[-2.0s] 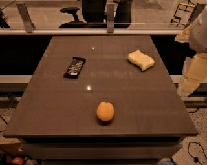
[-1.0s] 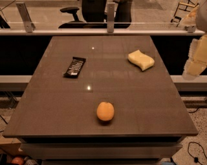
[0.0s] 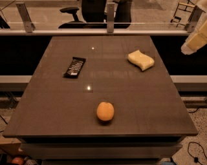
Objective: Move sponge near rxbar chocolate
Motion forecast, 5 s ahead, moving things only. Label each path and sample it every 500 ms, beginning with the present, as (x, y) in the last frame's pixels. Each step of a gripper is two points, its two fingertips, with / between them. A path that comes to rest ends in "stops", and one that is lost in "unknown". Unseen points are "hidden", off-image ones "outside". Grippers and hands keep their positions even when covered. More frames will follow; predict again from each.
robot gripper with yellow fingers: (185, 51)/(197, 4) (178, 39)/(202, 7) (173, 29)/(202, 6) (169, 20)/(200, 2) (163, 20)/(198, 3) (157, 25)/(197, 7) (150, 32)/(189, 14) (145, 35)/(180, 22) (138, 39)/(170, 26) stops

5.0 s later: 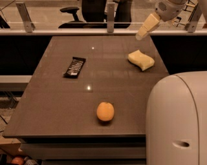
yellow sponge: (141, 61) (141, 61) (141, 61) (141, 61) (141, 61) (141, 61) (141, 61) (140, 61) (138, 62) (141, 56) (143, 50)
robot gripper with yellow fingers: (138, 38)/(170, 25) (135, 45)/(164, 32) (131, 51)/(159, 38) (128, 57)/(156, 45) (126, 63)/(153, 50) (125, 68)/(151, 55) (125, 69)/(150, 57) (129, 67)/(147, 58) (133, 65)/(143, 58) (135, 60)/(145, 53) (137, 55)/(146, 47)

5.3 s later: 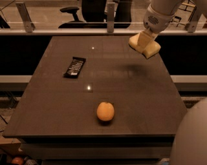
yellow sponge: (145, 46) (136, 45) (126, 45) (118, 48) (110, 54) (103, 60) (98, 65) (94, 67) (93, 69) (94, 69) (97, 66)
robot gripper with yellow fingers: (139, 51)/(147, 44) (131, 51)/(138, 43) (122, 52)/(129, 43) (115, 54)/(120, 46) (108, 60)/(113, 52) (101, 66)/(105, 58) (96, 70)/(100, 62) (92, 73)/(96, 65) (91, 75)/(94, 67) (92, 75)/(96, 67) (95, 72)/(99, 64)

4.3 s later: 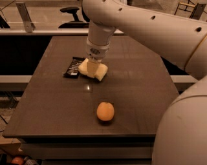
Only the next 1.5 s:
yellow sponge: (93, 70) (96, 67) stops
robot gripper with yellow fingers: (91, 76)/(94, 68) (94, 73)/(98, 65) stops

